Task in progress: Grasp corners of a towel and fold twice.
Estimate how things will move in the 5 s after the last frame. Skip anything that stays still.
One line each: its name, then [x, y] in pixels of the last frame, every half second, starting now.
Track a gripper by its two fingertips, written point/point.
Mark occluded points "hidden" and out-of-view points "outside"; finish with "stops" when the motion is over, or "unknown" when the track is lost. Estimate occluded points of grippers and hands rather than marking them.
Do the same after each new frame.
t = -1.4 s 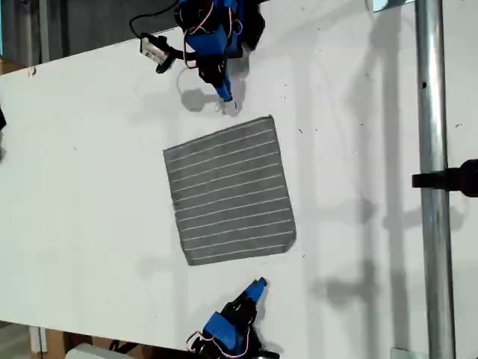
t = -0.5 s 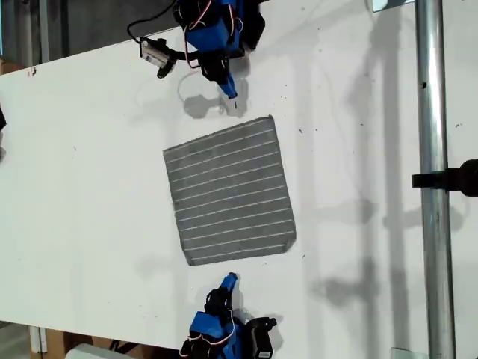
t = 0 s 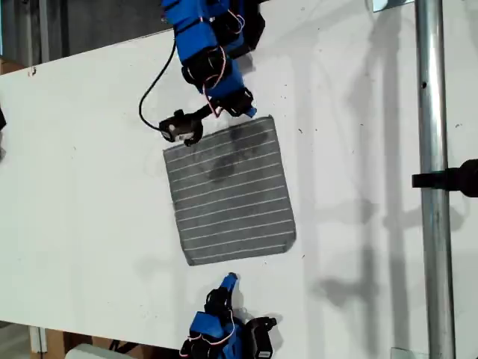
robot's left gripper: [234, 275]/[234, 275] [234, 275]/[234, 275] [234, 275]/[234, 275] [234, 275]/[234, 275] [234, 275]/[234, 275] [236, 275]/[236, 274] [238, 270]/[238, 270] [271, 242]/[278, 236] [279, 234]/[298, 223] [272, 237]/[283, 225] [279, 241]/[280, 240]
robot's right gripper: [245, 109]/[245, 109] [251, 111]/[272, 124] [255, 113]/[275, 127] [253, 119]/[268, 132] [250, 120]/[256, 126] [251, 121]/[251, 121] stops

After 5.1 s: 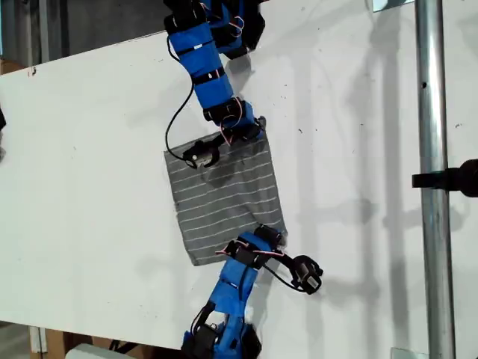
gray striped towel: [226, 193] [231, 191] [236, 189] [241, 187] [236, 184] [223, 189] [221, 190] stops
robot's left gripper: [279, 240]/[279, 240] [282, 239]/[282, 238] [281, 237]/[281, 236] [280, 236]/[280, 236] [264, 234]/[264, 234] [220, 238]/[220, 237] [196, 246]/[196, 245] [217, 249]/[217, 249] [229, 252]/[233, 240] [213, 268]/[217, 252] [227, 276]/[227, 274]
robot's right gripper: [252, 122]/[252, 123] [262, 118]/[262, 118] [267, 127]/[267, 127] [269, 125]/[270, 125] [257, 118]/[257, 119] [201, 131]/[202, 132] [177, 138]/[178, 138] [206, 134]/[207, 135] [213, 125]/[218, 130] [191, 106]/[201, 124] [199, 100]/[205, 126]

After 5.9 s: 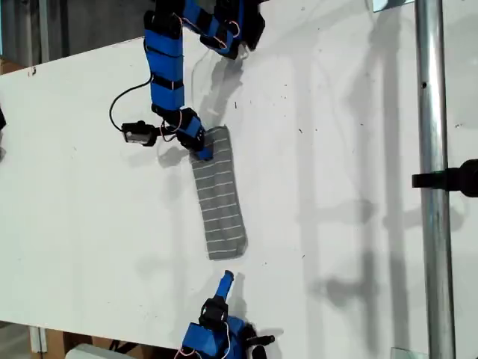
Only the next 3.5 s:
gray striped towel: [218, 193] [223, 157] [225, 150] [229, 163] [231, 168] stops
robot's right gripper: [205, 140]/[207, 152] [208, 96]/[208, 97] [206, 123]/[206, 123] [221, 168]/[221, 169] [213, 167]/[219, 185] [200, 105]/[200, 109] [221, 89]/[221, 91] [226, 89]/[225, 93]

